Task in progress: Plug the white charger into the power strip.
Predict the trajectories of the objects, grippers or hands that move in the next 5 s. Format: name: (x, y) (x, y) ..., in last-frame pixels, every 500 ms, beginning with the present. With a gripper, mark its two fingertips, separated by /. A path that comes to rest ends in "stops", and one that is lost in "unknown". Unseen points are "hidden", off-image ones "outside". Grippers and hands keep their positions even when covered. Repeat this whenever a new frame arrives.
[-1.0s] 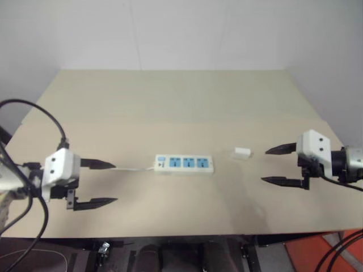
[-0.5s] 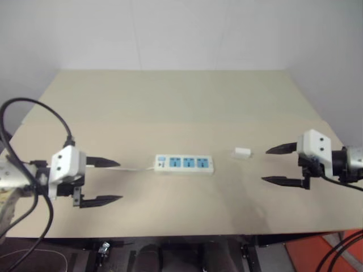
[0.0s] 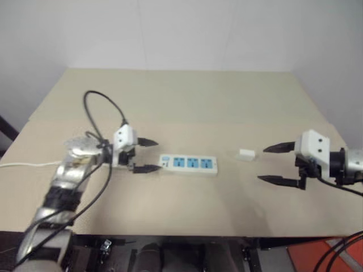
white power strip with blue sockets: (188, 165) (187, 165) (187, 165) (189, 165) (188, 176) (185, 184) (185, 186) stops
white charger: (247, 155) (246, 154) (246, 154) (247, 155) (244, 154) (243, 153) (242, 153) (241, 153) (230, 153) (201, 154) (181, 167)
left gripper: (159, 144)/(162, 167) (171, 150)/(172, 171) (170, 154)/(173, 177) (171, 155)/(175, 178) (169, 164)/(173, 186) (167, 173)/(170, 196) (166, 176)/(170, 199) stops
right gripper: (263, 151)/(257, 177) (267, 151)/(259, 177) (267, 151)/(258, 177) (261, 155)/(253, 182) (256, 143)/(249, 169) (238, 135)/(232, 157) (232, 139)/(232, 159) (231, 147)/(233, 161) (223, 148)/(224, 157) (195, 151)/(194, 159) (176, 164)/(174, 171)

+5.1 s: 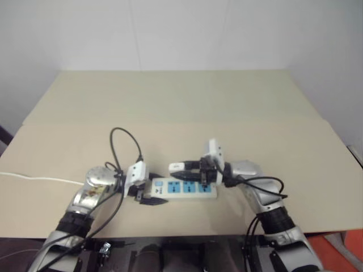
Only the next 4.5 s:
white charger: (177, 170) (174, 173) (173, 174) (174, 176) (174, 177) (175, 179) stops
left gripper: (164, 177)/(168, 201) (165, 177)/(169, 201) (166, 177)/(170, 202) (167, 178)/(171, 202) (167, 178)/(171, 203) (166, 179)/(170, 203) (166, 179)/(170, 203) (166, 179)/(170, 203) (164, 178)/(167, 203) (160, 172)/(159, 199)
right gripper: (172, 167)/(170, 174) (169, 170)/(167, 178) (168, 171)/(166, 179) (168, 172)/(166, 181) (169, 173)/(167, 182) (170, 173)/(168, 184) (171, 174)/(168, 185) (173, 173)/(170, 186) (183, 168)/(180, 191) (204, 168)/(201, 192)

